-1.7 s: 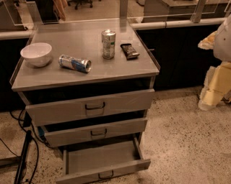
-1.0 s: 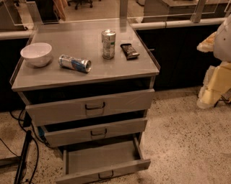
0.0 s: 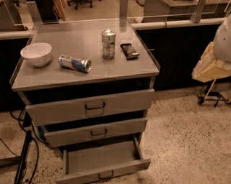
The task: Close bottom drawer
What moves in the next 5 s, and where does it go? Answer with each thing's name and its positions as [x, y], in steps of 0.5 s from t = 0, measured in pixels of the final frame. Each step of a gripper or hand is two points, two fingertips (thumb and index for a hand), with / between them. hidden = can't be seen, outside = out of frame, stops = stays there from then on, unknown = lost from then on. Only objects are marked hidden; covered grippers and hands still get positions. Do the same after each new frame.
robot gripper: [195, 77]/[194, 74] [194, 78]/[194, 74] [188, 92]/[188, 89] [178, 113]/[178, 110] [169, 134]/[169, 130] [165, 137]/[166, 134] [157, 151]/[158, 148] [151, 154]/[152, 151] [146, 160]/[146, 157] [139, 166]/[140, 164] [136, 168]/[137, 165]

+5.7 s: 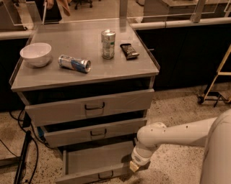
robot gripper: [132, 170]/[132, 167] [132, 170]/[133, 168] [134, 172]/[134, 169] [133, 172]/[134, 170] [132, 172]/[133, 170] [131, 171]/[132, 169] [131, 171]/[132, 168] [129, 173]/[130, 170] stops
human hand: [44, 5]/[48, 9] [45, 7]/[49, 12] [44, 13]/[47, 20] [43, 10]/[46, 15] [42, 6]/[46, 11] [39, 6]/[43, 10] [38, 6]/[41, 10] [37, 5]/[40, 10] [38, 6]/[41, 11] [40, 8]/[44, 12] [42, 9]/[46, 14]

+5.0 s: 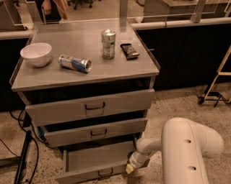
gray drawer with black handle: [102, 158] [102, 155] [101, 154] [101, 154] [101, 154] [101, 154] [101, 154] [101, 154] [101, 153] [101, 153] [100, 148]
robot gripper: [127, 172]/[132, 167] [122, 177]/[137, 162] [122, 177]/[138, 162] [126, 174]/[134, 165] [128, 170]/[132, 166] [129, 167]/[130, 164] [129, 165]/[130, 163] [128, 164]/[130, 161] [127, 166]/[132, 160] [126, 167]/[133, 160] [121, 171]/[138, 153]

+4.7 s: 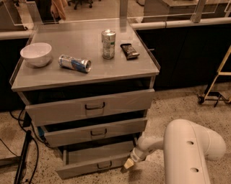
gray drawer with black handle: [101, 153] [100, 148] stops
robot gripper: [126, 167]/[134, 159] [122, 171]/[138, 153] [122, 170]/[137, 154] [127, 165]/[133, 158] [129, 161]/[130, 159] [129, 160]/[129, 158] [128, 159]/[129, 157] [127, 157]/[127, 155] [125, 157]/[128, 154] [124, 159]/[129, 153] [123, 160]/[131, 152]

